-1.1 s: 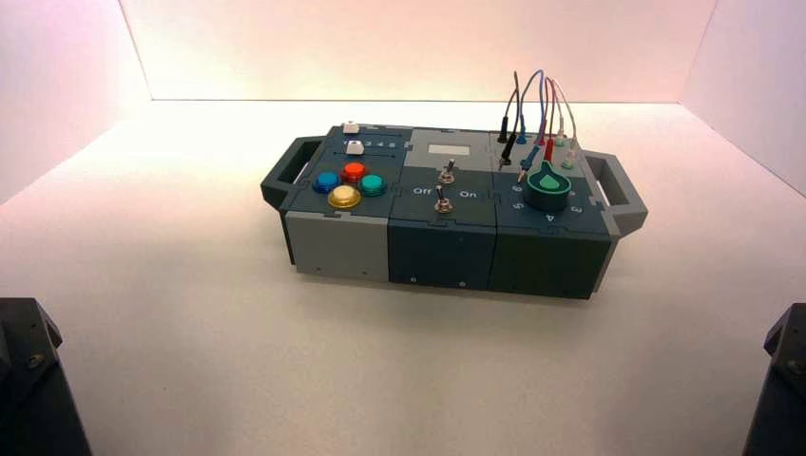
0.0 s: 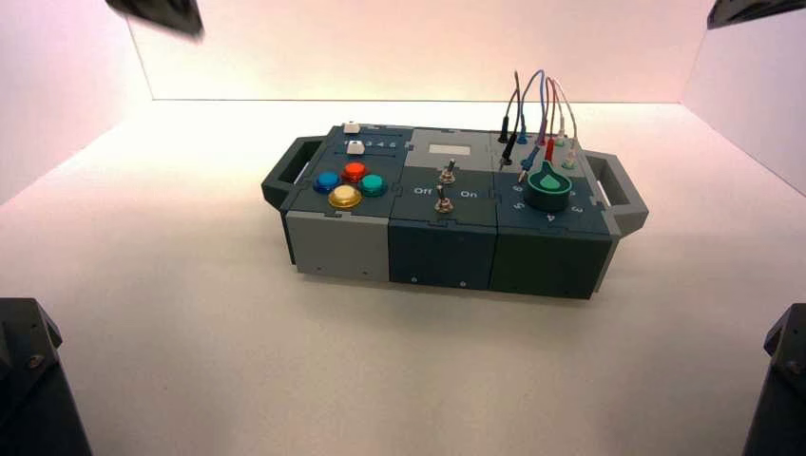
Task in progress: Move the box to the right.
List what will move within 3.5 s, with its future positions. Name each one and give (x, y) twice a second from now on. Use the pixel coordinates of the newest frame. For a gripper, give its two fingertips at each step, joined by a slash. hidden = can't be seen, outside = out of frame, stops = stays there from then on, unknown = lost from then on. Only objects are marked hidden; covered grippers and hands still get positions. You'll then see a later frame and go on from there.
control box with buttons: (451, 209) (451, 209) (452, 209) (467, 210) (501, 213) (539, 214) (577, 216) (598, 216)
robot's left gripper: (181, 34)/(181, 34) (235, 146)/(235, 146) (259, 177)/(259, 177) (277, 184)/(277, 184) (302, 190)/(302, 190) (337, 184)/(337, 184) (387, 188)/(387, 188) (392, 191)/(392, 191)
robot's right gripper: (739, 13)/(739, 13) outside outside outside outside outside outside outside

